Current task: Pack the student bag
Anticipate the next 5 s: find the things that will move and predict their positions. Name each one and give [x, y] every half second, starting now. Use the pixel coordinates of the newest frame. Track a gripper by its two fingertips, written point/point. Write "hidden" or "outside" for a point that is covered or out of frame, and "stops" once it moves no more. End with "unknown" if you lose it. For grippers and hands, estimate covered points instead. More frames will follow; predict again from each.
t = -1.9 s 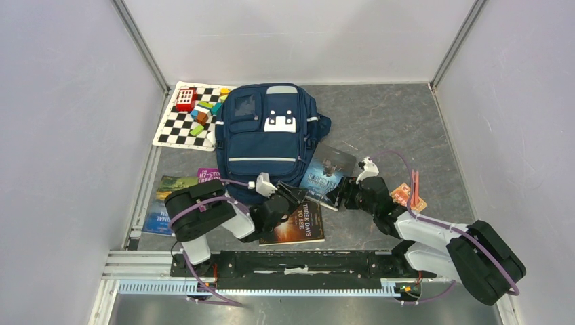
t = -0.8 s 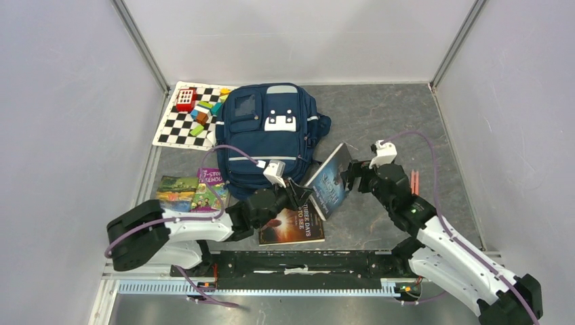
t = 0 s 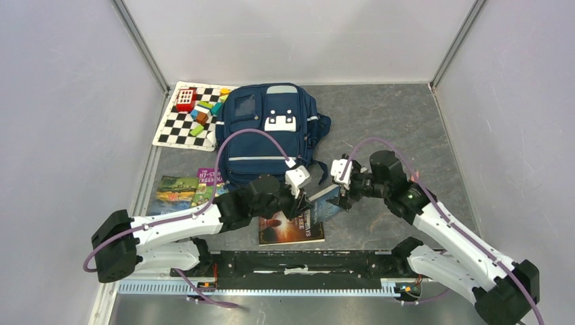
navy blue backpack: [267, 141] [267, 141] [267, 141] [267, 141] [267, 141] [267, 141] [267, 141] [269, 141] [275, 140] [280, 141] [281, 142]
dark blue paperback book: [326, 204] [325, 207] [323, 208] [323, 207] [347, 178] [360, 172] [368, 169] [361, 173] [345, 181] [339, 183] [342, 178]
robot's left gripper: [311, 201]/[314, 205] [311, 203]/[313, 207] [307, 202]/[309, 206] [307, 202]/[309, 206] [282, 167]/[297, 189] [277, 172]/[289, 187] [280, 179]/[290, 192] [283, 178]/[283, 178] [290, 141]/[290, 141] [291, 139]/[291, 139] [296, 142]/[296, 142]
robot's right gripper: [326, 200]/[331, 173] [327, 204]/[328, 188] [326, 204]/[327, 194] [324, 208]/[324, 199] [344, 179]/[347, 175] [364, 154]/[369, 153] [365, 156]/[370, 155] [364, 159]/[368, 158] [342, 172]/[346, 172] [343, 167]/[346, 168] [351, 161]/[354, 163]

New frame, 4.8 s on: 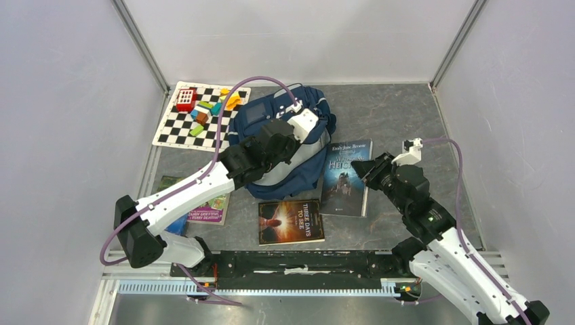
dark blue paperback book: [346, 178] [333, 178] [319, 178] [315, 171] [310, 158] [306, 146] [301, 147] [298, 154] [299, 156] hidden hidden
robot's left gripper: [294, 140]/[294, 140] [298, 144]/[298, 144] [301, 148]/[301, 148] [302, 151]/[302, 151] [299, 143]/[299, 143] [298, 138]/[298, 138] [298, 140]/[298, 140] [297, 139]/[297, 139] [300, 140]/[300, 140] [282, 139]/[304, 149] [254, 188]/[275, 193]
robot's right gripper: [353, 163]/[356, 164] [340, 162]/[342, 164] [327, 167]/[329, 169] [326, 154]/[328, 157] [317, 140]/[319, 142] [306, 124]/[308, 126] [297, 123]/[302, 127] [310, 125]/[321, 134] [338, 132]/[359, 136] [339, 172]/[362, 167] [318, 220]/[332, 205]

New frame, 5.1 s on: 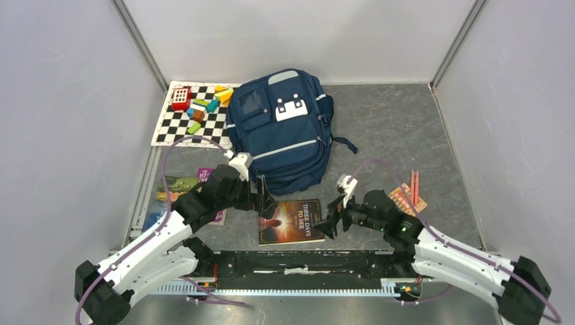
brown Three Days to See book: [291, 222] [291, 219] [291, 216] [291, 213] [292, 211] [292, 211] [288, 211] [283, 212] [286, 213] [293, 219] [304, 210]
robot's left gripper: [252, 197]/[273, 200] [253, 204]/[273, 202] [252, 203]/[272, 201] [251, 202]/[271, 201] [255, 215]/[273, 209] [261, 218]/[272, 211] [268, 212]/[268, 212] [258, 205]/[258, 205] [267, 208]/[267, 208] [275, 217]/[275, 217] [276, 210]/[278, 215]
robot's right gripper: [314, 226]/[326, 208] [296, 244]/[301, 218] [294, 240]/[296, 220] [295, 229]/[295, 229] [298, 224]/[298, 224] [298, 223]/[298, 223] [297, 223]/[297, 223] [290, 210]/[305, 187] [295, 206]/[305, 184] [299, 211]/[304, 190] [301, 214]/[301, 213]

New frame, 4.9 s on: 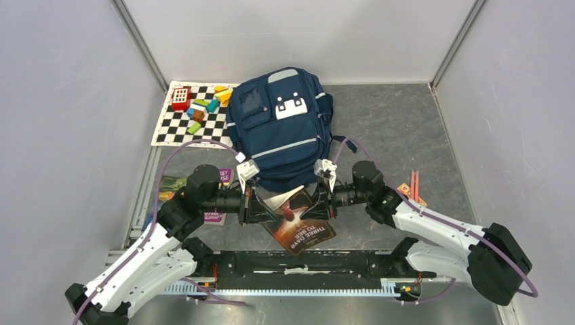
navy blue backpack: [280, 129] [280, 129] [280, 129] [280, 129] [280, 129] [279, 127] [281, 128] [286, 131] [288, 135] [289, 138] [289, 141]
brown Three Days to See book: [297, 221] [326, 176] [375, 163] [371, 170] [369, 173] [367, 175] [365, 177] [351, 184] [340, 177] [329, 165] [319, 153]
robot's left gripper: [277, 216]/[277, 216] [275, 176]/[289, 190] [299, 172]/[311, 183] [302, 169]/[314, 179] [299, 162]/[306, 170] [299, 160]/[304, 165] [301, 165]/[301, 165] [302, 140]/[302, 140] [304, 153]/[304, 153] stops
robot's right gripper: [300, 217]/[300, 214] [330, 171]/[331, 171] [379, 159]/[380, 159] [376, 165]/[377, 165] [374, 168]/[374, 168] [373, 170]/[374, 170] [372, 171]/[373, 171] [356, 179]/[357, 179] [336, 175]/[336, 175] [325, 157]/[325, 157] [322, 142]/[323, 143]

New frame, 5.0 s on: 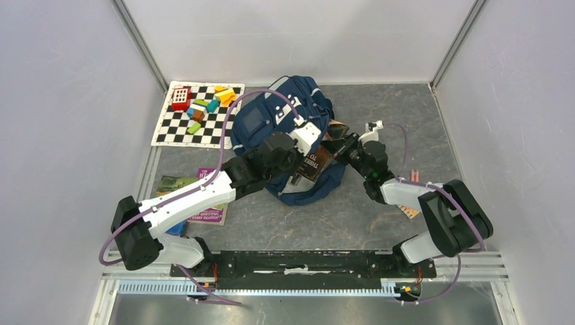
brown Three Days to See book: [319, 153] [312, 157] [306, 160] [305, 161] [304, 165] hidden hidden hidden hidden hidden hidden
robot's left gripper: [304, 155]/[304, 155] [304, 155]/[304, 155] [305, 156]/[305, 156] [306, 157]/[306, 157] [306, 157]/[306, 157] [305, 153]/[318, 165] [281, 160]/[302, 171] [217, 183]/[241, 180] [208, 194]/[232, 191] [220, 192]/[225, 192] [225, 187]/[225, 187]
robot's right gripper: [322, 142]/[322, 142] [308, 149]/[308, 150] [300, 139]/[301, 139] [303, 142]/[311, 146] [320, 153]/[328, 155] [331, 151]/[344, 152] [361, 157]/[386, 160] [359, 164]/[384, 166] [361, 162]/[386, 164] [367, 159]/[392, 162] [368, 159]/[393, 163]

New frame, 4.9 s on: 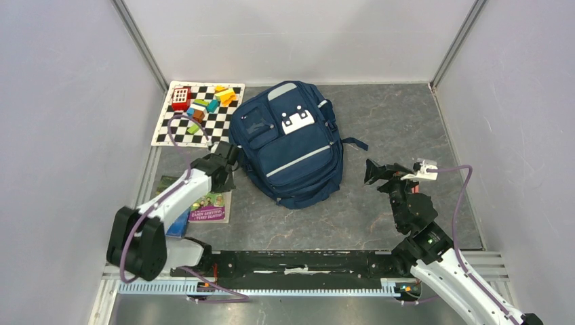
purple Treehouse book: [212, 194] [225, 185] [229, 175] [253, 164] [265, 170] [270, 172] [269, 172] [266, 171] [267, 171] [271, 176] [308, 142]
robot's left gripper: [224, 189]/[224, 189] [225, 181]/[225, 181] [216, 165]/[216, 165] [249, 158]/[249, 158] [276, 168]/[276, 168] [278, 169]/[278, 169] [279, 169]/[279, 169] [276, 169]/[276, 169] [275, 169]/[275, 169] [268, 171]/[280, 169] [262, 147]/[281, 156]
robot's right gripper: [368, 159]/[393, 163] [360, 163]/[385, 163] [344, 171]/[366, 167] [341, 170]/[363, 166] [321, 180]/[339, 174] [287, 193]/[302, 182] [272, 193]/[286, 184] [267, 189]/[282, 182] [266, 185]/[282, 181] [279, 186]/[283, 185] [314, 155]/[319, 154]

